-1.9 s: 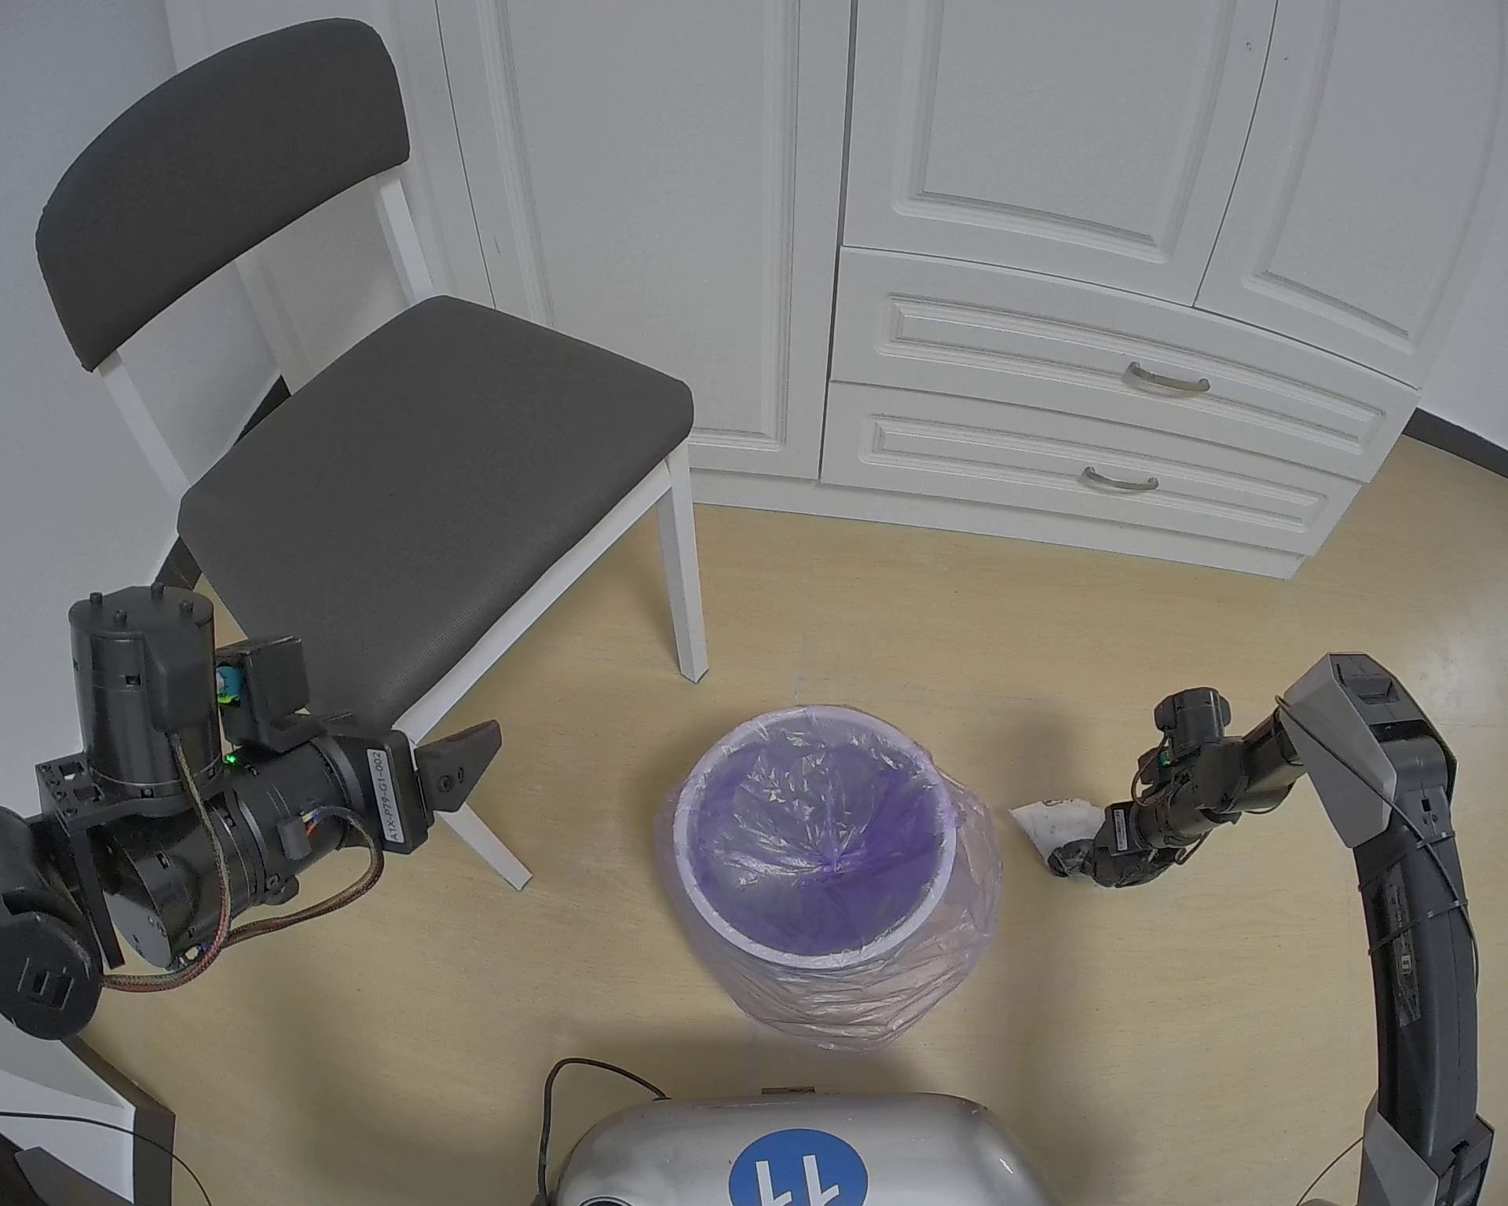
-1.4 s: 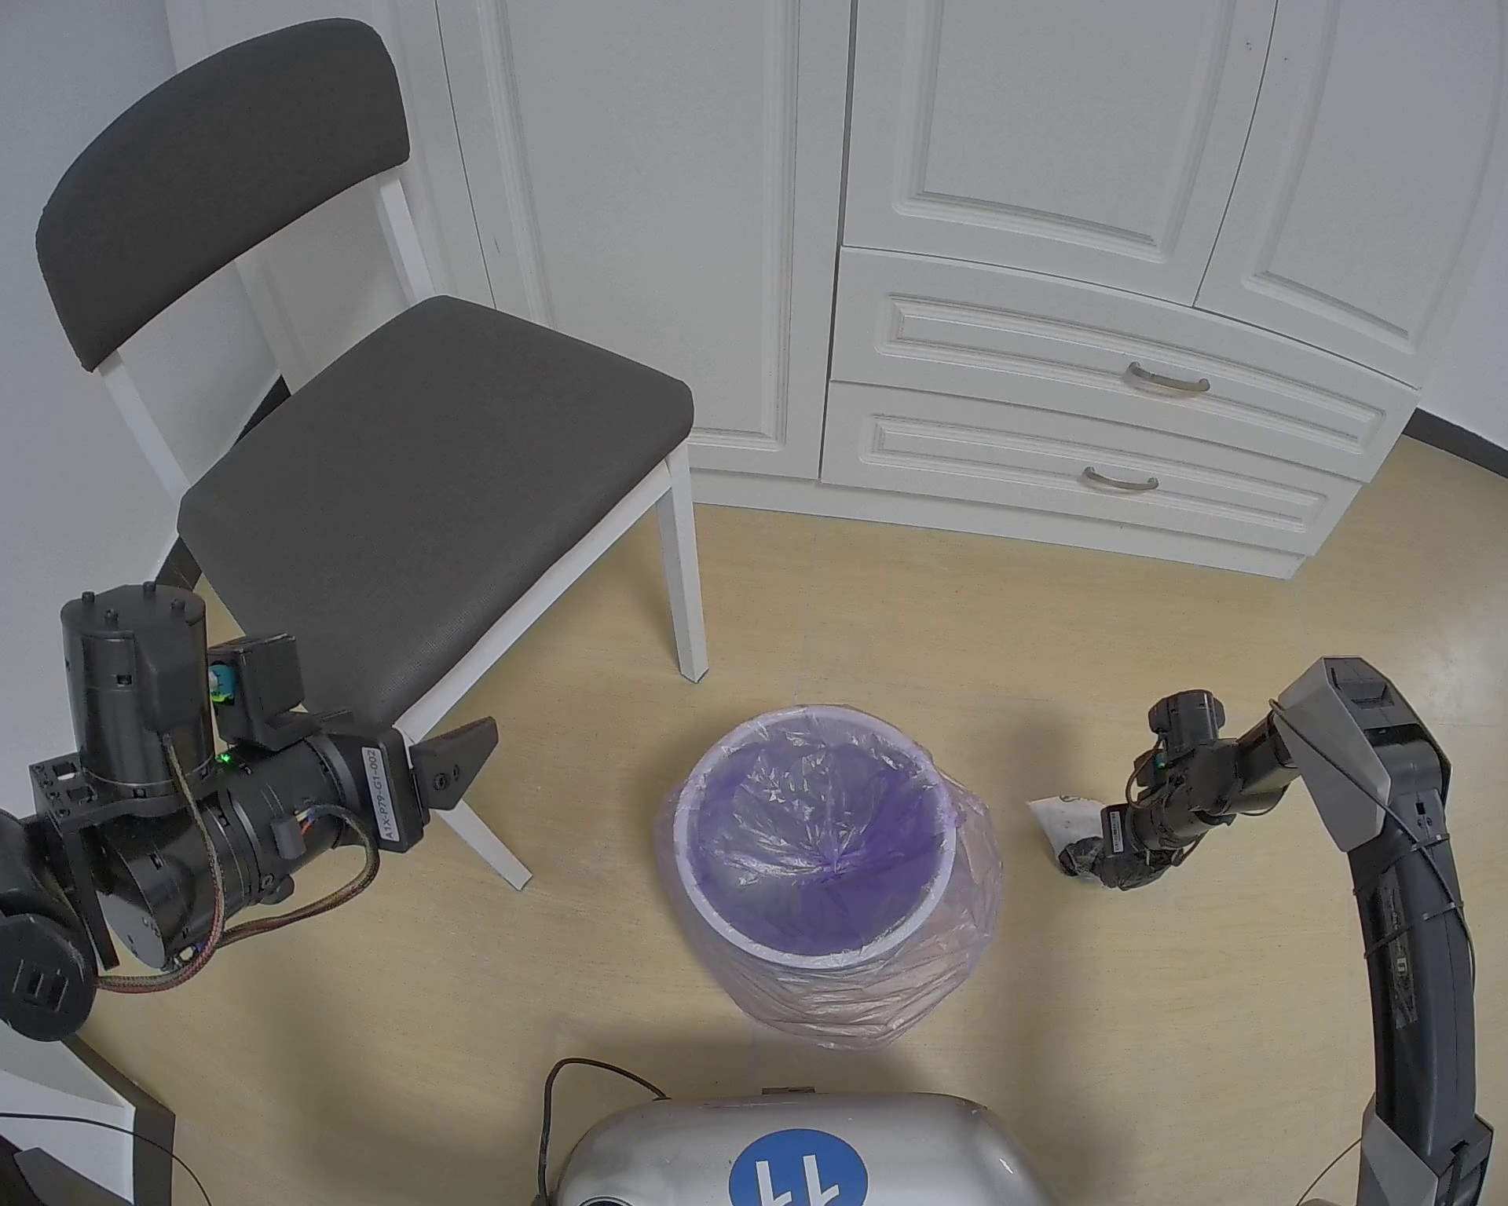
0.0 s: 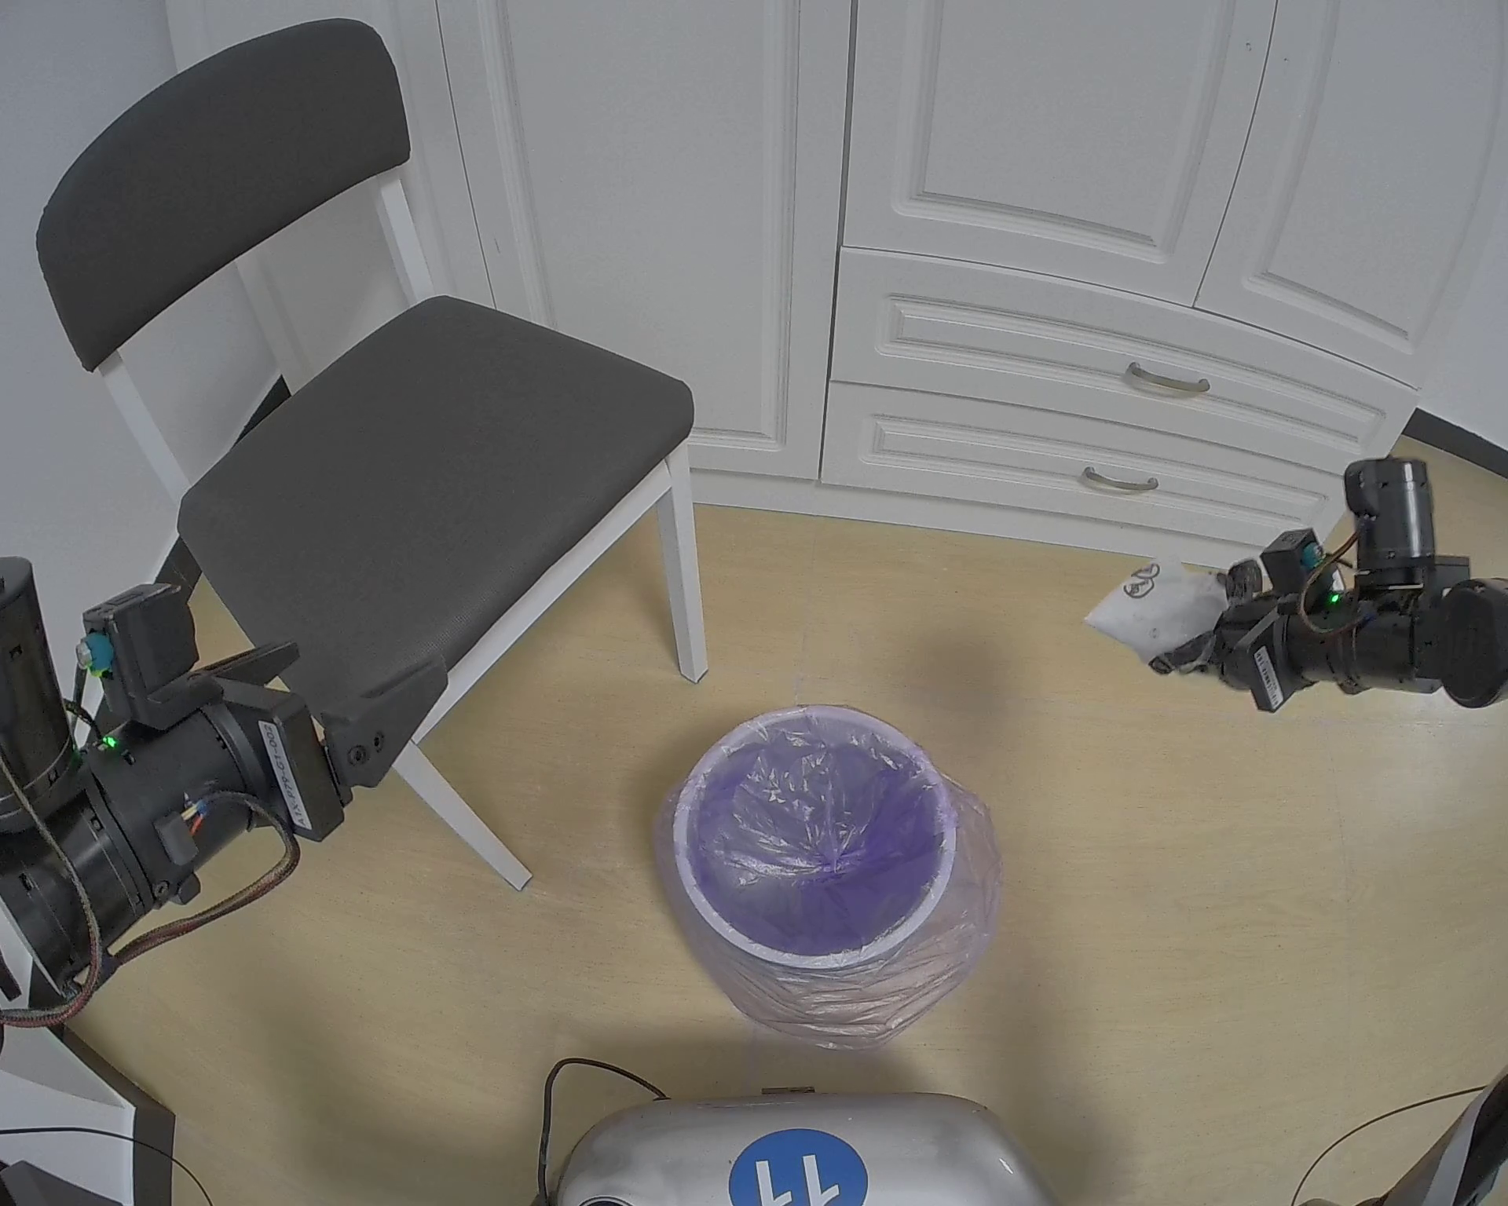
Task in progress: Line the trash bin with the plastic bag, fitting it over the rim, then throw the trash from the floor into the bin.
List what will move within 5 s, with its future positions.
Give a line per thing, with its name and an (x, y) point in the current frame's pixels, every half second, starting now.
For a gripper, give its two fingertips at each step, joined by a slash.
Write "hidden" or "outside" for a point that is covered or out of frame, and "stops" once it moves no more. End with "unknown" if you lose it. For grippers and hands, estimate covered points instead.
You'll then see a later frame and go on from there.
white printed plastic bag: (1159, 610) (1221, 514) (1249, 458) (1153, 477) (1020, 560) (900, 701) (815, 796) (797, 834) (795, 859) (787, 859) (777, 836)
crumpled black plastic bag: (1211, 629) (1283, 516) (1321, 435) (1231, 411) (1089, 460) (950, 611) (858, 712) (838, 757) (834, 789) (825, 793) (819, 770)
robot's left gripper: (293, 649)/(434, 663) (265, 628)/(403, 637) (265, 633)/(403, 642) (238, 608)/(368, 606) (187, 596)/(309, 589) (177, 596)/(292, 590) (176, 593)/(290, 586) (183, 600)/(297, 594) stops
robot's right gripper: (1230, 635)/(1235, 631) (1308, 517)/(1312, 511) (1359, 472)/(1363, 464) (1301, 463)/(1304, 453) (1111, 524)/(1111, 515) (980, 686)/(979, 679) (875, 752)/(873, 746) (851, 798)/(848, 793) (856, 835)/(854, 830) (841, 831)/(839, 826) (831, 793)/(828, 788)

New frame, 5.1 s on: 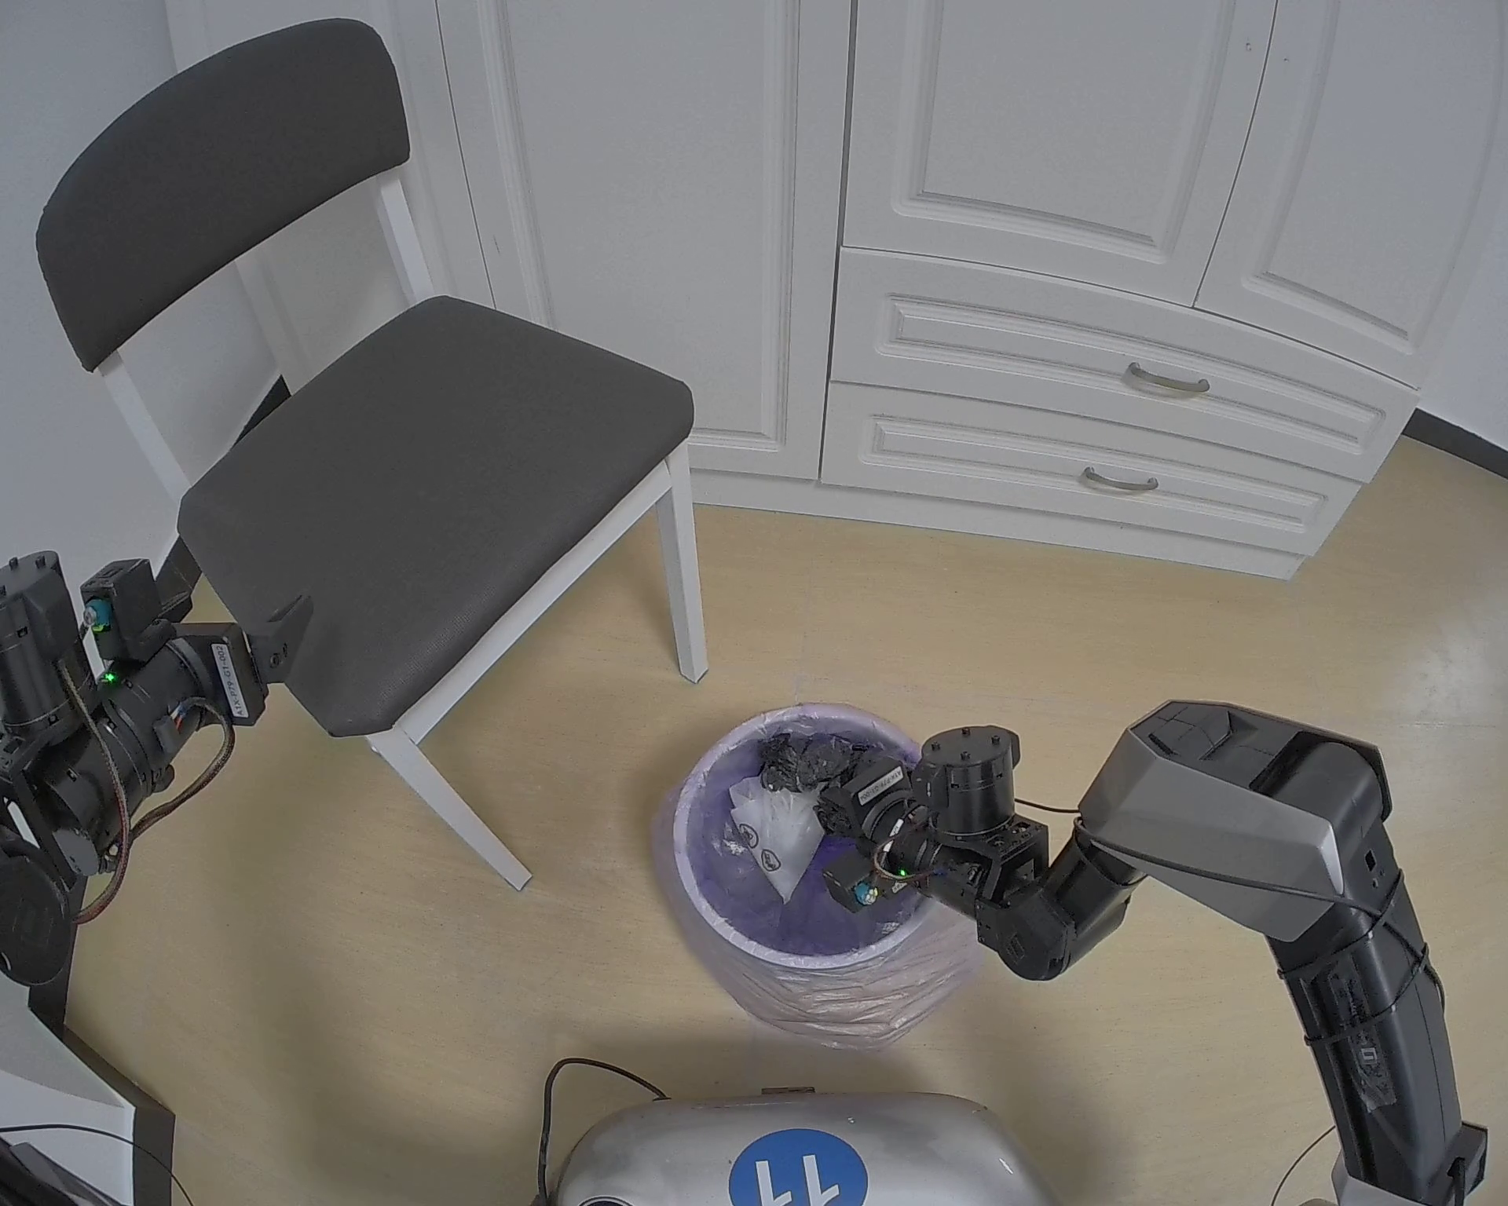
white printed plastic bag: (775, 832) (768, 864) (765, 866) (778, 870) (787, 874) stops
crumpled black plastic bag: (818, 766) (808, 803) (803, 805) (827, 804) (844, 803) stops
robot's left gripper: (185, 603)/(299, 598) (185, 603)/(299, 598) (185, 603)/(299, 598) (181, 603)/(294, 597) (178, 601)/(290, 595) (198, 613)/(314, 612) (369, 726)/(500, 765) (482, 840)/(601, 887) (547, 804)/(649, 838) (571, 774)/(666, 803) (555, 797)/(650, 830)
robot's right gripper: (831, 801)/(829, 795) (823, 839)/(821, 833) (815, 838)/(813, 833) (828, 870)/(804, 818) (828, 865)/(789, 777) (804, 834)/(781, 729) (936, 838)/(982, 718) (1021, 821)/(1112, 735) (995, 813)/(1092, 747) (960, 784)/(1059, 725) (960, 775)/(1060, 719)

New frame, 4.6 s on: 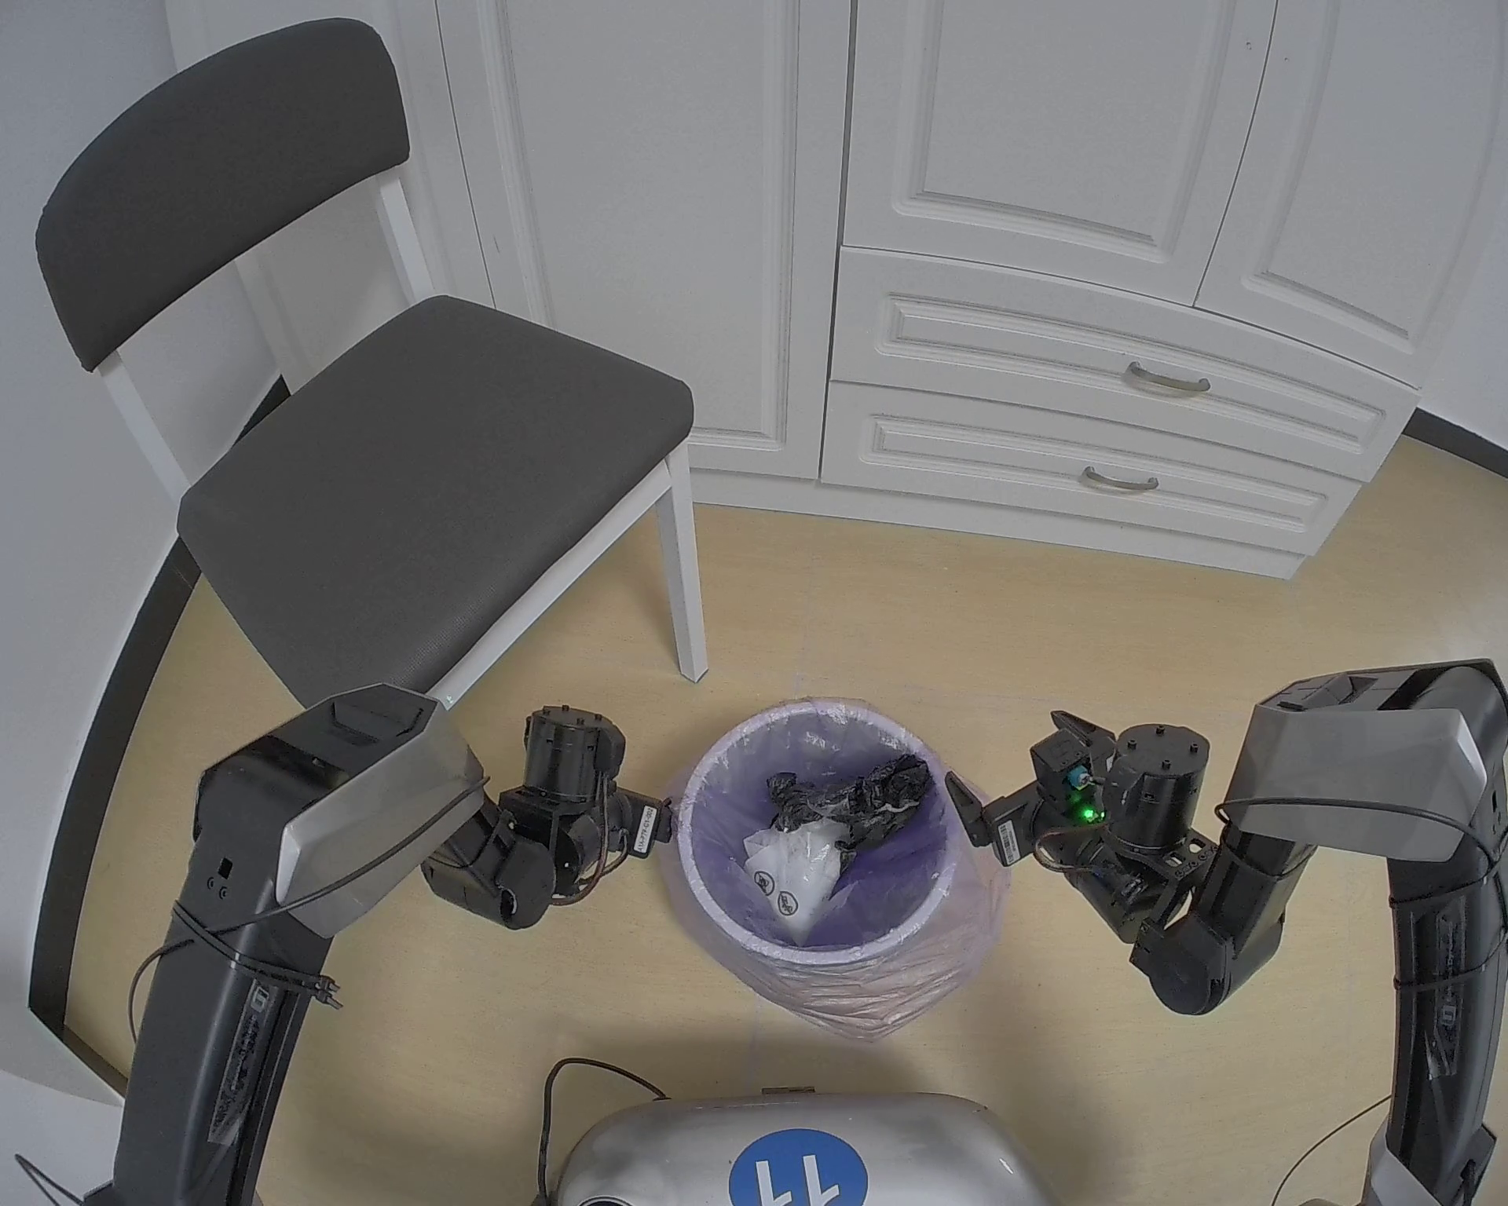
robot's left gripper: (572, 771)/(666, 801) (544, 809)/(642, 845) (484, 839)/(602, 886) (325, 774)/(465, 812) (115, 700)/(237, 707) outside outside outside outside outside outside
robot's right gripper: (955, 776)/(1054, 719) (968, 777)/(1069, 724) (1049, 810)/(1151, 768) (1180, 784)/(1288, 747) (1369, 763)/(1466, 730) outside outside outside outside outside outside

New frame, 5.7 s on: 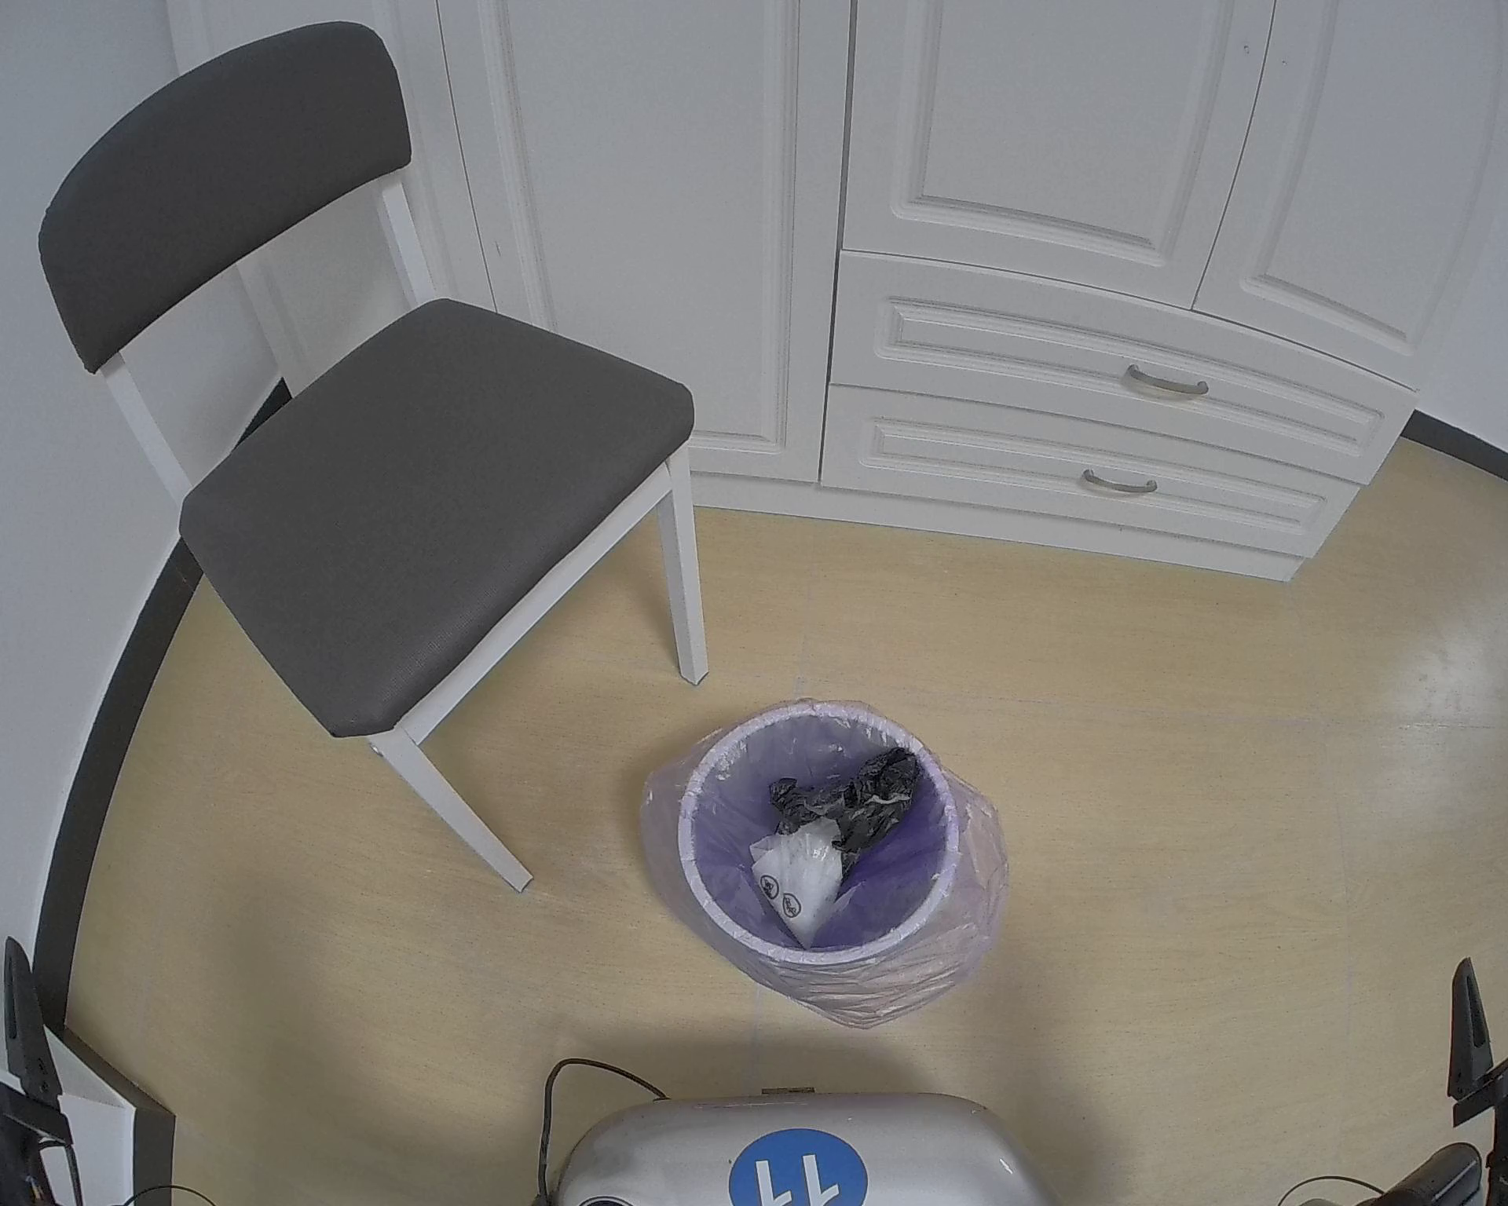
robot's left gripper: outside/(13, 943) outside/(40, 965) outside/(59, 981) outside/(78, 999) outside/(80, 1001) outside/(82, 1002) (23, 992)/(126, 1028) (70, 1011)/(180, 1070) stops
robot's right gripper: (1465, 963)/outside (1422, 1008)/outside (1413, 1018)/outside (1407, 1024)/(1505, 950) (1398, 1034)/(1497, 953) (1383, 1052)/(1479, 964) (1403, 1028)/(1494, 962) (1400, 1030)/(1491, 963) (1378, 1057)/(1475, 967) (1384, 1050)/(1472, 975) (1374, 1061)/(1461, 989)

